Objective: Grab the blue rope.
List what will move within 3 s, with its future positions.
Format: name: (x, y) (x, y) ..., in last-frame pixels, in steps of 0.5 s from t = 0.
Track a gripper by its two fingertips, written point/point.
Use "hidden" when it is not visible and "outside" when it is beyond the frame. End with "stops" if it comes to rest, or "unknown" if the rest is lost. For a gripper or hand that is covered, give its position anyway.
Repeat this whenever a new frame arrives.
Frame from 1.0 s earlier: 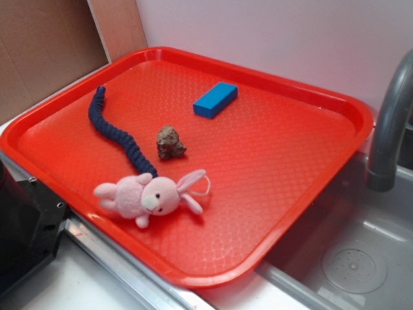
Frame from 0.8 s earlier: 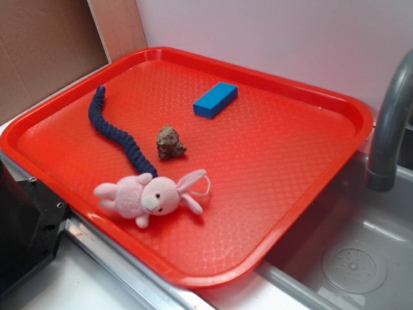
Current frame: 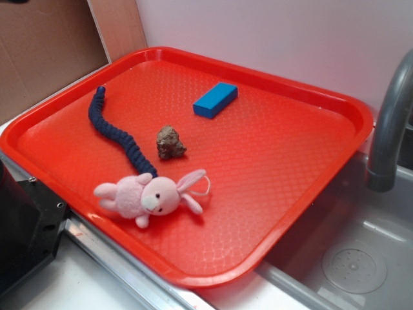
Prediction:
dark blue rope: (118, 136) (118, 136) (118, 136) (118, 136) (118, 136) (109, 111) (91, 46)
robot's right gripper: outside (37, 49)/(95, 44) (79, 107)/(127, 92) (88, 138)/(132, 123) (96, 137)/(124, 127) (110, 94)/(129, 94) (109, 31)/(125, 30)

